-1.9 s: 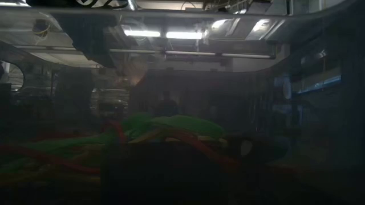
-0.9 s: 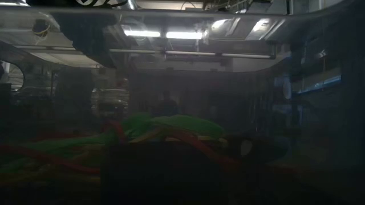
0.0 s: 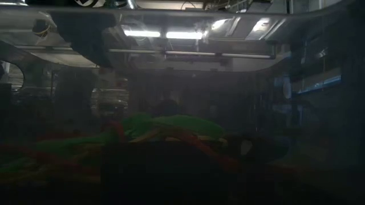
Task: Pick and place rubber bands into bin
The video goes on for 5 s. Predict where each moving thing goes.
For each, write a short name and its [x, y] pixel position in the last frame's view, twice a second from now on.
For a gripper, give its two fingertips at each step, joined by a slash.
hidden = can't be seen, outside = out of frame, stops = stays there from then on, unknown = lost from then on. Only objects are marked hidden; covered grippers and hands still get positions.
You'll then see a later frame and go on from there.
blue rubber band: hidden [97, 126] [105, 132] [106, 143] stops
robot's left gripper: [113, 71]/[113, 71] [113, 71]/[113, 71] [113, 71]/[113, 71] [113, 71]/[113, 71] [113, 70]/[113, 70] [115, 71]/[115, 71] [116, 68]/[116, 67] [103, 77]/[104, 76] [62, 91]/[67, 91] [2, 105]/[6, 106] [7, 117]/[8, 117]
robot's right gripper: outside [119, 77]/[121, 80] [155, 130]/[166, 135] [161, 38]/[178, 59] [229, 52]/[229, 53] [318, 74]/[317, 75] [342, 74]/[341, 74] [322, 71]/[321, 71] [307, 68]/[307, 69] [308, 70]/[307, 71] [304, 70]/[304, 70]

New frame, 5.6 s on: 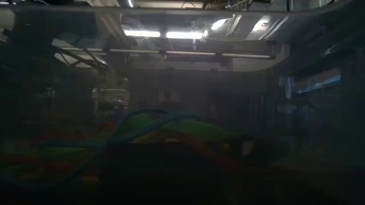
robot's left gripper: [1, 120]/outside outside outside [28, 95]/[28, 95] [6, 97]/outside outside outside [5, 112]/[5, 112] [74, 36]/[73, 36] [131, 1]/[130, 1] [81, 59]/[81, 59]

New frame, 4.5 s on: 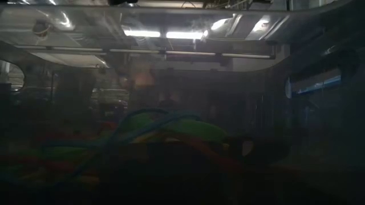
wide black band: hidden [48, 56] [54, 115] [54, 125] stops
robot's left gripper: [131, 1]/[130, 1] [81, 59]/[81, 59] [77, 97]/[62, 94] [81, 43]/[66, 34] outside [164, 13]/[164, 13] [197, 7]/[197, 7] [204, 23]/[205, 23] [154, 63]/[154, 63] [107, 59]/[107, 59] [100, 41]/[100, 41]
robot's right gripper: [308, 73]/[308, 73] [308, 73]/[308, 74] [309, 74]/[308, 74] [309, 74]/[308, 74] [309, 74]/[308, 74] [309, 73]/[308, 73] [308, 72]/[308, 72] [297, 49]/[297, 50] [258, 32]/[258, 33] [214, 77]/[214, 77] [206, 133]/[207, 132]

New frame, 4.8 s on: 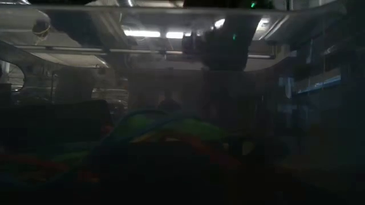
red rubber band: hidden hidden hidden hidden [210, 43] hidden hidden [54, 85] [57, 95] [62, 111] [67, 126]
robot's left gripper: [102, 45]/[102, 45] [96, 42]/[96, 42] [96, 43]/[96, 43] [97, 43]/[97, 43] [97, 42]/[97, 42] [97, 42]/[97, 42] [96, 44]/[96, 43] stops
robot's right gripper: [201, 114]/[202, 114] [211, 146]/[212, 144] [212, 142]/[212, 142] [204, 67]/[204, 67] [214, 6]/[214, 6] outside outside outside [112, 24]/[113, 26] [130, 79]/[147, 88] [120, 39]/[157, 66]

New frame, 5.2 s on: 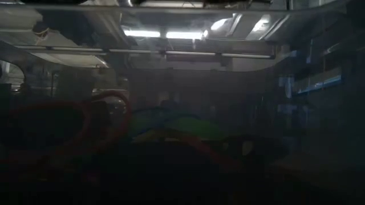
robot's left gripper: [94, 43]/[94, 43] [94, 41]/[94, 41] [112, 38]/[112, 38] [125, 38]/[125, 38] [126, 43]/[126, 43] stops
robot's right gripper: outside/[139, 13] [167, 12]/[168, 12] [232, 33]/[232, 33] [288, 73]/[288, 73] [313, 110]/[314, 111] [327, 131]/[328, 131] [327, 147]/[328, 147] [329, 149]/[329, 149] [316, 113]/[316, 113] [295, 71]/[295, 71] [290, 52]/[290, 52]

